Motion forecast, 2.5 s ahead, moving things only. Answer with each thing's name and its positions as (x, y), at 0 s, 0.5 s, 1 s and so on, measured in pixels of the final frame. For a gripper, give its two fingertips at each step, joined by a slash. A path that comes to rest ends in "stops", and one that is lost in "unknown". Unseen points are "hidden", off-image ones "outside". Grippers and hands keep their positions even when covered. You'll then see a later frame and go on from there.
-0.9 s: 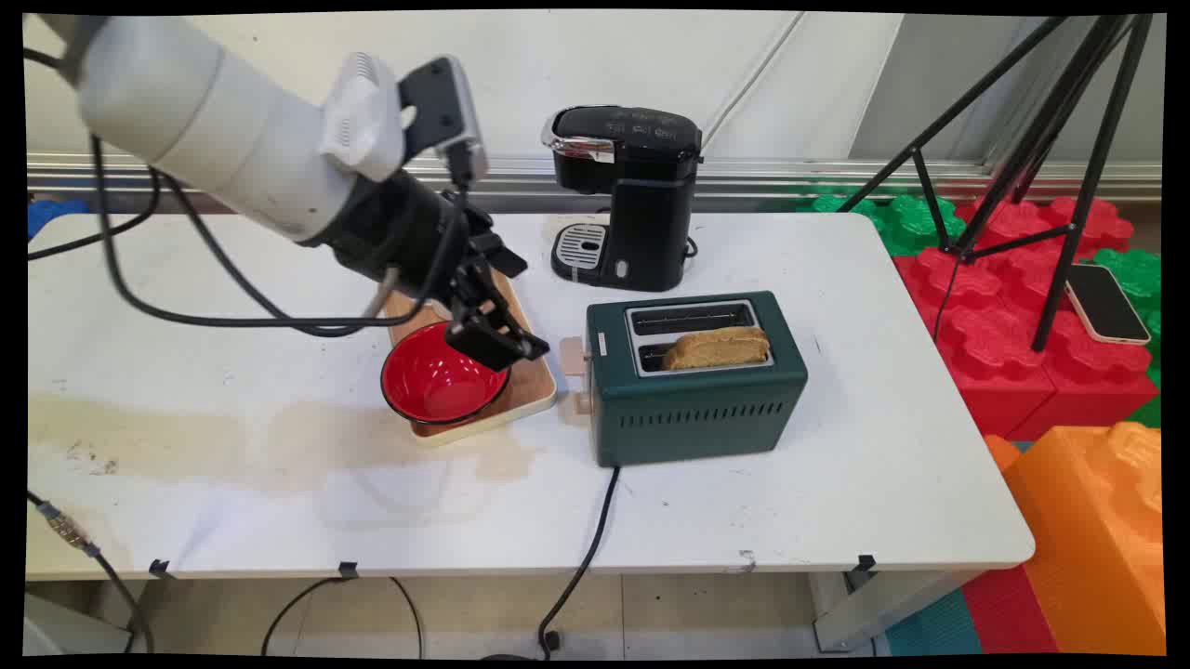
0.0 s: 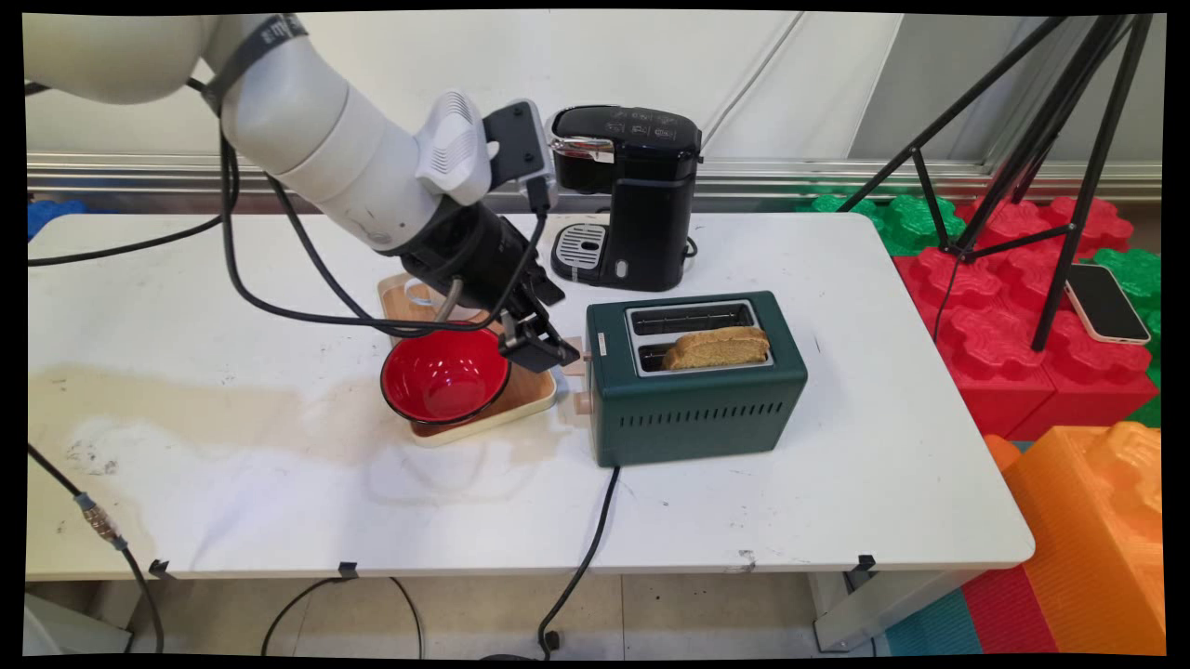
beige toaster lever: (573, 355) (573, 355) (573, 355) (574, 365) (578, 377) (580, 387)
black robot gripper: (575, 357)/(562, 297) (577, 352)/(568, 316) (580, 348)/(574, 336) (580, 358)/(575, 349) (585, 370)/(581, 361) (583, 380)/(579, 370)

